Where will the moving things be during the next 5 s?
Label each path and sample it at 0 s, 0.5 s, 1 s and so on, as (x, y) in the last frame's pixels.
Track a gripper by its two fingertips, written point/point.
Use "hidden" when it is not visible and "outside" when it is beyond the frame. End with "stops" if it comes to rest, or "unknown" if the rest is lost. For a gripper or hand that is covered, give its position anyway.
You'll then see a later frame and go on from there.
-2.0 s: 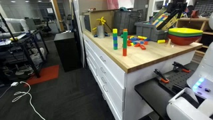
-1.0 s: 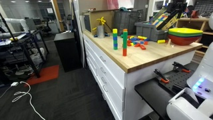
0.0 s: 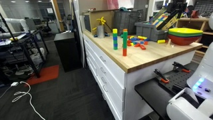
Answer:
gripper: (178, 19)/(169, 19) (178, 19)/(169, 19) (175, 21)/(166, 21) (157, 25)/(146, 25) (146, 28)/(136, 27) (143, 31)/(134, 30) (145, 38)/(136, 37) (148, 40)/(140, 38) (147, 41)/(140, 40) (144, 42)/(141, 41) (147, 42)/(140, 42)

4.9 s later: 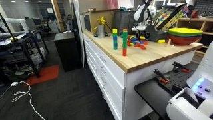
blue cylinder block: (146, 40) (146, 40) (145, 40) (143, 41) (139, 39) (138, 37) (138, 37) (137, 39) (137, 42) (137, 45) (136, 46)
gripper: (146, 42)/(140, 42) (148, 42)/(140, 41) (149, 40)/(143, 40) (145, 41)/(143, 41) (141, 41)/(138, 41) (140, 37)/(137, 36) (139, 38)/(136, 37) (138, 40)/(135, 39) (138, 44)/(136, 43) (138, 46)/(135, 45) (137, 47)/(135, 46)

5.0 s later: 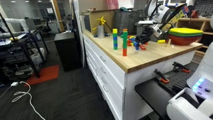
gripper: (137, 47)/(135, 46) (136, 47)/(134, 46) (137, 47)/(133, 46) (143, 47)/(136, 44) (150, 38)/(140, 35) (152, 29)/(141, 28) (151, 23)/(140, 23) (149, 22)/(139, 23) (149, 22)/(139, 23) (150, 25)/(140, 26) (149, 30)/(139, 32)

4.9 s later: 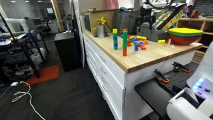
blue cylinder block: (136, 47) (136, 47) (136, 47) (136, 47) (136, 47) (136, 47) (135, 46) (137, 41) (141, 38) (141, 43) (140, 47)
gripper: (150, 30)/(140, 31) (147, 34)/(137, 35) (144, 38)/(135, 38) (143, 41)/(134, 41) (143, 43)/(134, 44) (141, 46)/(135, 47) (138, 45)/(135, 45) (140, 40)/(136, 40) (144, 37)/(141, 38) (143, 42)/(140, 43) (142, 47)/(139, 47)

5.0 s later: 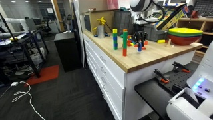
blue cylinder block: (140, 47) (139, 49) (139, 49) (139, 49) (139, 49) (139, 49) (139, 49) (139, 49) (139, 49) (139, 48) (142, 43)
gripper: (142, 47)/(139, 47) (143, 48)/(138, 49) (143, 47)/(133, 47) (146, 46)/(136, 46) (147, 44)/(137, 44) (146, 43)/(136, 44) (145, 44)/(136, 45) (145, 46)/(135, 47) (142, 47)/(135, 48) (141, 48)/(137, 49) (144, 44)/(140, 44)

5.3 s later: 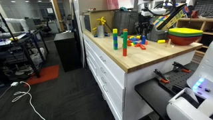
blue cylinder block: (143, 40) (140, 32) (137, 28) (134, 26) (133, 25) (131, 24) (128, 24) (127, 25) stops
gripper: (145, 39)/(141, 40) (141, 30)/(137, 31) (139, 26)/(135, 27) (136, 25)/(132, 26) (135, 24)/(131, 24) (133, 22)/(129, 23) (130, 23)/(126, 24) (128, 23)/(124, 24) stops

